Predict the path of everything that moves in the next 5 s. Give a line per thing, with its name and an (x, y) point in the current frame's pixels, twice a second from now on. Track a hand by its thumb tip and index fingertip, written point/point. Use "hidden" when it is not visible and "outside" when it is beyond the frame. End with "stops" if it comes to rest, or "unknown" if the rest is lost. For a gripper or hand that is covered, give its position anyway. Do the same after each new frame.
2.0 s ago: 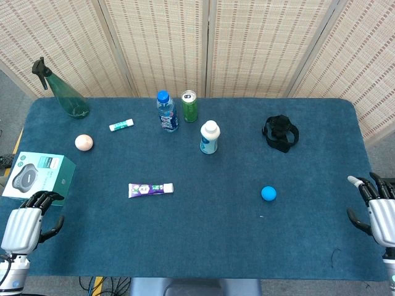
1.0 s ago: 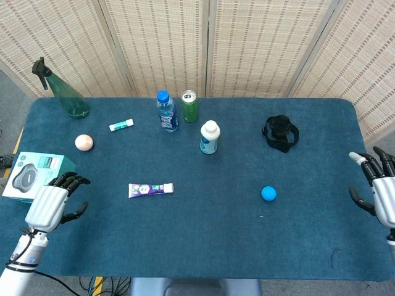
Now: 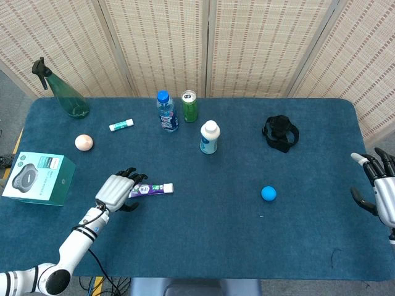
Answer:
purple toothpaste tube: (151, 189) (151, 189) (151, 189) (151, 189) (147, 185) (147, 186) (147, 186) (147, 186) (146, 188) (143, 190) (149, 195)
left robot hand: (138, 204)/(147, 178) (150, 206)/(159, 179) (156, 201)/(165, 172) (153, 198)/(163, 167) (144, 193)/(154, 161) (151, 195)/(158, 177) (152, 195)/(158, 182) (152, 194)/(156, 183) (151, 193)/(153, 184) (148, 194)/(149, 184) (154, 198)/(153, 188)
right robot hand: (352, 189)/(352, 155) (356, 189)/(356, 155) (359, 191)/(360, 157) (360, 192)/(361, 157) (359, 192)/(360, 158) (359, 194)/(362, 159) (362, 195)/(365, 160) (362, 195)/(364, 160) (353, 194)/(353, 160) (331, 190)/(326, 157) (280, 194)/(262, 167)

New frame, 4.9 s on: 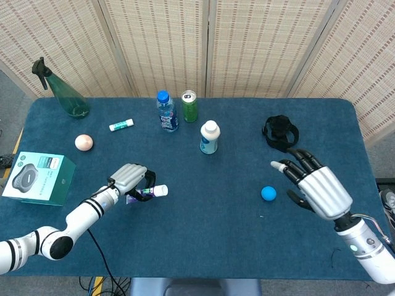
purple toothpaste tube: (146, 194) (161, 201) (168, 207) (171, 209) (172, 210) (172, 210) (172, 210) (172, 209) (172, 209) (175, 211) (178, 211)
left robot hand: (151, 197)/(151, 187) (164, 204)/(164, 194) (172, 210)/(172, 199) (174, 212)/(174, 201) (176, 213)/(176, 202) (177, 213)/(177, 202) (178, 213)/(178, 201) (178, 213)/(179, 200) (178, 212)/(180, 200) (179, 212)/(181, 199) (180, 210)/(182, 197)
right robot hand: (289, 192)/(272, 163) (247, 203)/(223, 183) (221, 208)/(199, 198) (204, 208)/(187, 203) (193, 209)/(181, 204) (189, 210)/(179, 204) (188, 210)/(179, 205) (187, 208)/(179, 204) (186, 207)/(178, 202) (186, 205)/(178, 200) (186, 203)/(178, 197)

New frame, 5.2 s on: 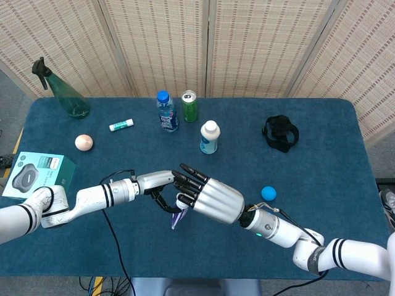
purple toothpaste tube: (180, 211) (175, 205) (170, 200) (170, 196) (169, 193) (170, 195) (168, 193) (164, 192) (160, 189) (154, 187) (152, 190)
left robot hand: (180, 210)/(183, 197) (178, 206)/(181, 193) (175, 201)/(176, 188) (172, 196)/(174, 184) (170, 194)/(172, 181) (172, 196)/(174, 184) (170, 194)/(172, 183) (167, 194)/(168, 183) (162, 193)/(163, 183) (156, 190)/(159, 179) (152, 189)/(162, 173)
right robot hand: (186, 202)/(178, 196) (189, 201)/(182, 195) (193, 198)/(186, 195) (197, 194)/(192, 194) (199, 192)/(197, 195) (197, 195)/(192, 197) (200, 196)/(195, 200) (215, 195)/(207, 194) (237, 190)/(226, 181) (246, 187)/(236, 177) (250, 186)/(240, 175)

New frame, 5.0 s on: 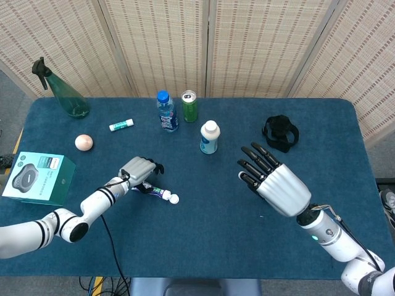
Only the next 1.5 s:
left robot hand: (152, 189)/(162, 173) (128, 166)/(136, 150) (80, 178)/(82, 155) (61, 200)/(61, 177)
right robot hand: (250, 186)/(240, 175) (289, 173)/(279, 156) (333, 183)/(326, 150) (351, 203)/(351, 168)

